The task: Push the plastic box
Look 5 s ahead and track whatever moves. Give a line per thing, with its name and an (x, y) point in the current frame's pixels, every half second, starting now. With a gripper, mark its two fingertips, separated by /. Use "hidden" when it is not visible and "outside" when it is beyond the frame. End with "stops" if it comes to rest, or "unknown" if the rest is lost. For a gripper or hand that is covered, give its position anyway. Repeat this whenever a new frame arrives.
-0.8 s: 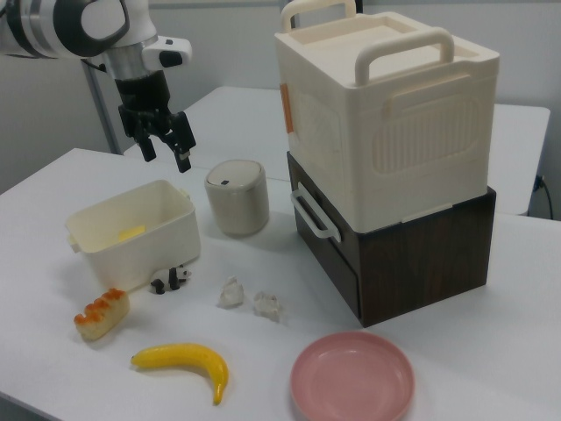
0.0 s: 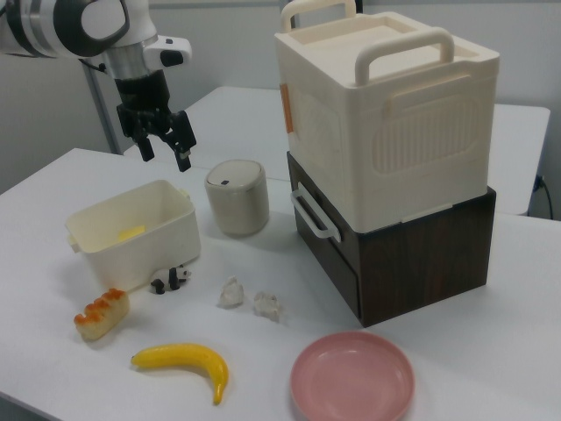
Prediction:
cream plastic box: (135, 235) (135, 235) (135, 235) (135, 235) (135, 235) (135, 235) (134, 233) (131, 230) (126, 224) (119, 217) (118, 216)
gripper: (184, 169)/(151, 160) (178, 190)/(134, 190) (172, 209)/(125, 218) (180, 226)/(135, 239) (181, 236)/(138, 250) (179, 242)/(137, 257) (176, 238)/(137, 254) (176, 234)/(138, 251) (169, 226)/(131, 243) (160, 217)/(124, 233) (165, 201)/(129, 218)

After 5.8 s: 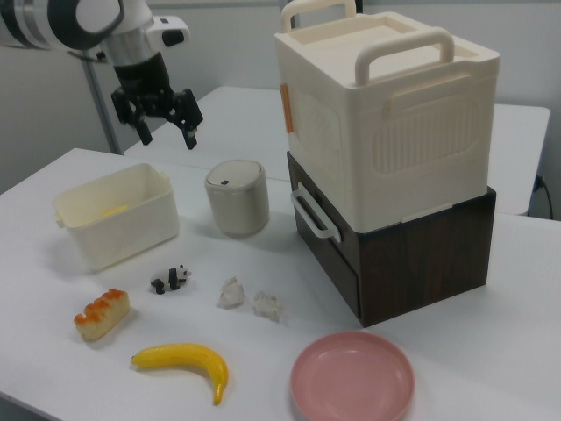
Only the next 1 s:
gripper: (191, 146)/(151, 143) (196, 148)/(164, 136) (192, 153)/(159, 140)

